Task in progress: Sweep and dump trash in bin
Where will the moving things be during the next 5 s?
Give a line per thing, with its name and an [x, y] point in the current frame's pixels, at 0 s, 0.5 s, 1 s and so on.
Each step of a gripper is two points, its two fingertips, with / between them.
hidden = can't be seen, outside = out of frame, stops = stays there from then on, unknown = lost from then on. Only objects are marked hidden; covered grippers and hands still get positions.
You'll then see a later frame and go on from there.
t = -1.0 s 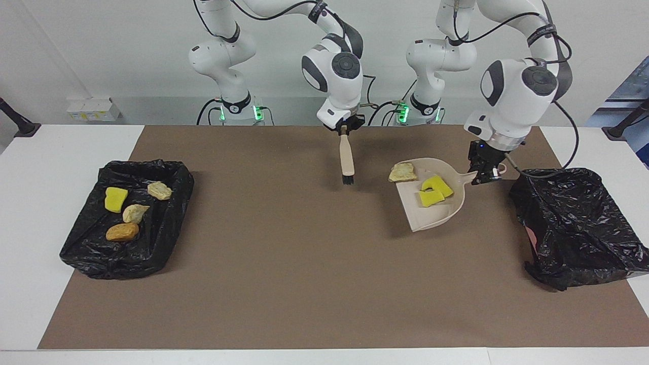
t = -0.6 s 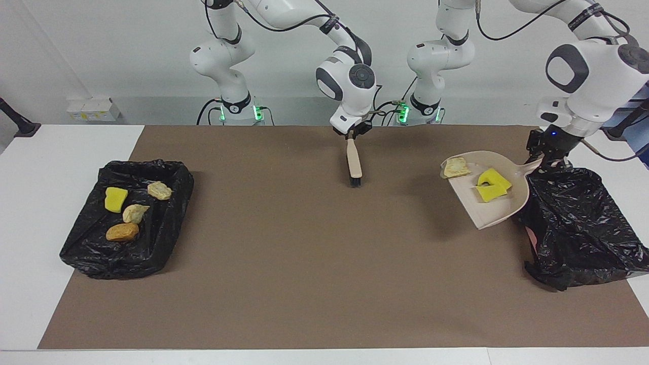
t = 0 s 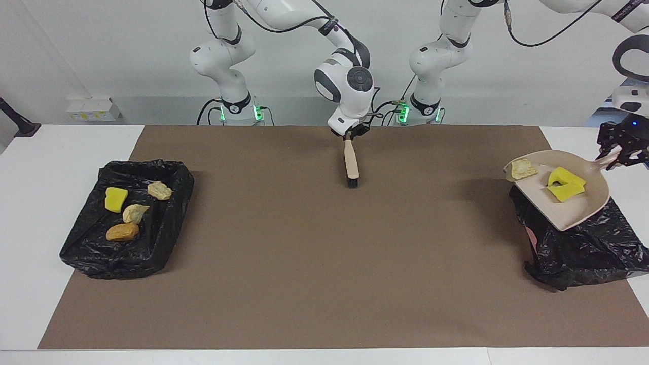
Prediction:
beige dustpan: [563, 188] [609, 191] [612, 194] [622, 195] [632, 192] [631, 186] [578, 203] [493, 226] [430, 241] [386, 248] [368, 248]
tan bread piece: [523, 169] [560, 175] [544, 184] [544, 184] [544, 184] [544, 184] hidden [544, 184] stops
yellow sponge piece: [566, 191] [608, 196] [609, 203] [580, 222] [582, 222] [584, 222] hidden [584, 222] stops
yellow sponge piece: [566, 177] [612, 181] [617, 186] [616, 193] [609, 201] [600, 211] hidden [600, 211] stops
robot's left gripper: [603, 160]/[612, 167] outside outside outside outside outside [629, 161]/[639, 170] [520, 183]/[530, 189] [435, 197]/[446, 200] [379, 204]/[390, 205] [359, 207]/[369, 208]
robot's right gripper: [345, 140]/[351, 139] [342, 136]/[360, 136] [318, 125]/[346, 124] [277, 134]/[309, 128] [207, 142]/[243, 135] [151, 139]/[189, 138] [156, 136]/[192, 136] stops

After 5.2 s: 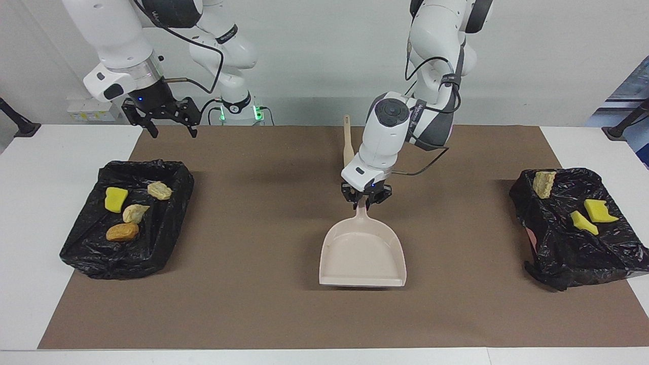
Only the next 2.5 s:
robot's left gripper: [356, 208]/[366, 208] [349, 207]/[360, 208] [343, 205]/[371, 207] [397, 191]/[430, 192] [468, 145]/[504, 149] [487, 124]/[524, 128]

